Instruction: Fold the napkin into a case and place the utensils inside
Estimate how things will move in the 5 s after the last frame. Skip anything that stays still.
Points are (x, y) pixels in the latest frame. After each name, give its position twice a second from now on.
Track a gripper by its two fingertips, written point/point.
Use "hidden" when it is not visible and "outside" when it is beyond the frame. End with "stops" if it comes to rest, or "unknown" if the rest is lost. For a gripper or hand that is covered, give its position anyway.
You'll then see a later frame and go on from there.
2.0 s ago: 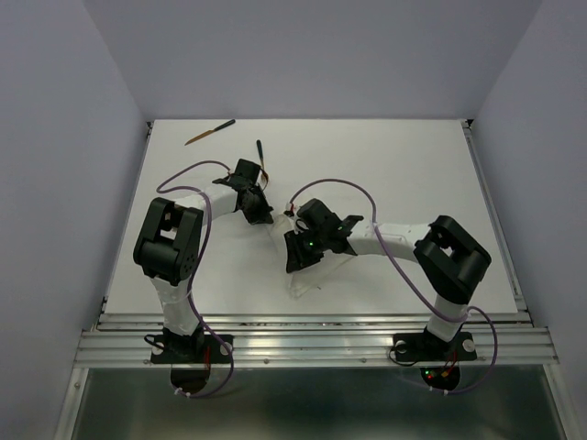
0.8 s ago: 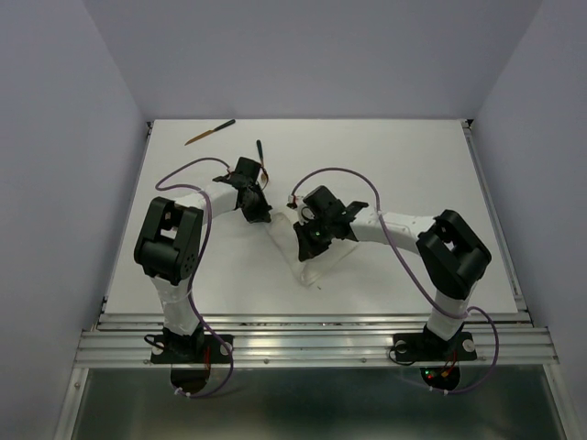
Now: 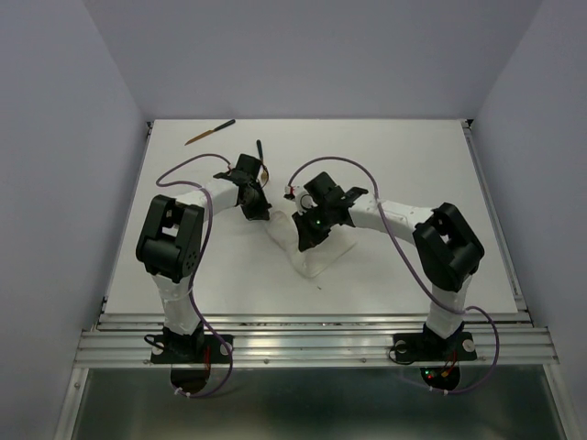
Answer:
robot's left gripper: (268, 217)/(268, 217) (268, 216)/(268, 216) (268, 214)/(268, 214) (267, 212)/(267, 212) (267, 204)/(268, 203) (265, 205)/(279, 200) (269, 205)/(282, 200) (275, 204)/(277, 204) (273, 202)/(273, 202) stops
robot's right gripper: (299, 250)/(299, 250) (303, 247)/(303, 247) (304, 244)/(304, 244) (307, 245)/(307, 245) (307, 245)/(307, 245) (307, 245)/(307, 245) (307, 245)/(307, 245) (307, 245)/(307, 245) (307, 245)/(307, 245) (310, 242)/(310, 242) (309, 235)/(309, 235)

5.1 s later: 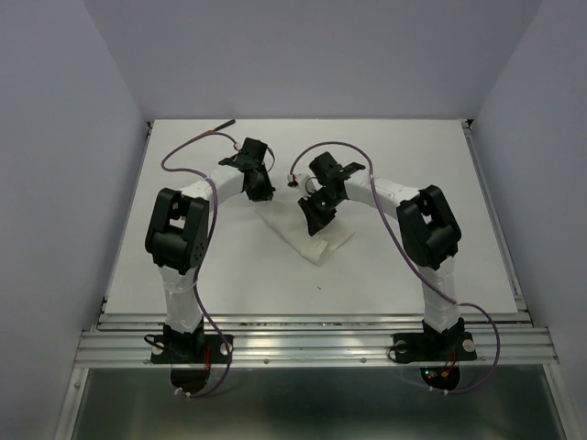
robot's left gripper: (269, 198)/(270, 198) (255, 193)/(267, 188) (259, 204)/(264, 202) (274, 212)/(274, 212) stops
robot's right gripper: (309, 234)/(309, 234) (311, 236)/(311, 236) (311, 236)/(311, 236) (311, 236)/(311, 236) (309, 235)/(314, 232) (308, 226)/(308, 226) (288, 244)/(288, 244) (304, 253)/(304, 253) (310, 253)/(310, 253) stops

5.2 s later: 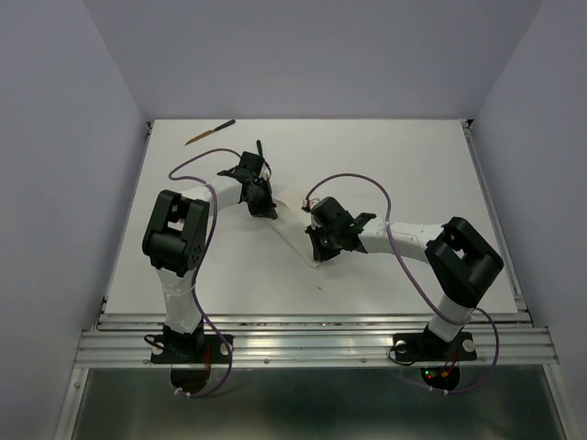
robot's right gripper: (315, 257)/(315, 257) (313, 256)/(313, 256) (313, 256)/(313, 256) (310, 252)/(320, 248) (309, 247)/(324, 243) (302, 253)/(313, 251) (307, 253)/(307, 253) (309, 241)/(309, 241) stops

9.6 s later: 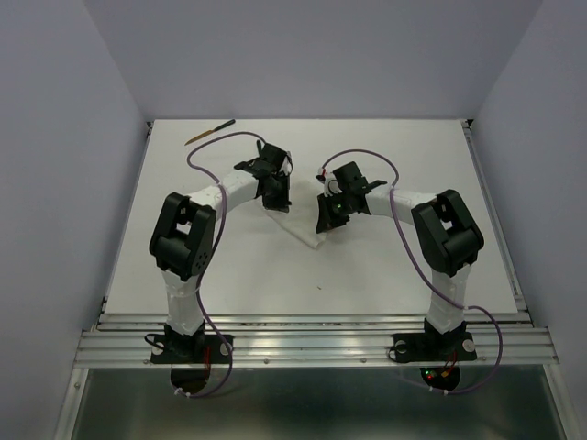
robot's left gripper: (288, 210)/(288, 210) (289, 216)/(289, 216) (291, 215)/(291, 215) (292, 215)/(292, 215) (292, 215)/(292, 215) (292, 215)/(292, 215) (290, 210)/(290, 210) (276, 202)/(276, 202) (280, 209)/(280, 209) (266, 194)/(266, 194) (270, 183)/(270, 183)
robot's right gripper: (317, 231)/(317, 231) (317, 231)/(317, 231) (320, 224)/(336, 222) (304, 230)/(304, 230) (297, 232)/(297, 232) (309, 239)/(309, 239) stops

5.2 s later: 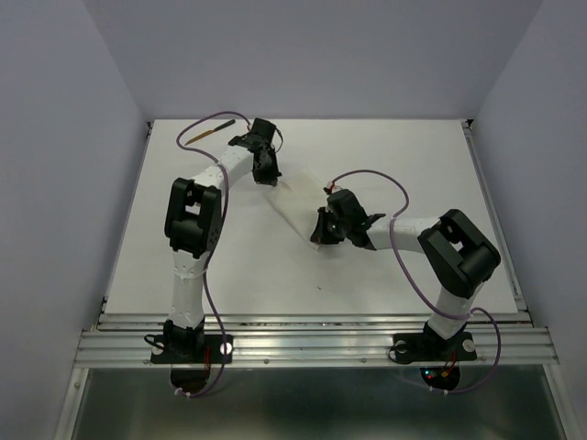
white cloth napkin: (307, 205) (308, 206) (316, 208) (321, 209) (323, 212) (321, 226) (319, 240) stops
robot's left gripper: (275, 184)/(275, 184) (282, 188)/(282, 188) (285, 188)/(285, 188) (288, 188)/(288, 188) (289, 189)/(289, 189) (283, 208)/(283, 208) (282, 217)/(282, 217) (284, 215)/(284, 215) (279, 214)/(280, 214) (271, 209)/(271, 209) (282, 215)/(282, 215)
robot's right gripper: (312, 238)/(312, 238) (313, 239)/(313, 239) (319, 237)/(323, 237) (335, 187)/(344, 188) (336, 189)/(341, 189) (325, 210)/(328, 210) (339, 206)/(349, 205) (317, 244)/(317, 244) stops

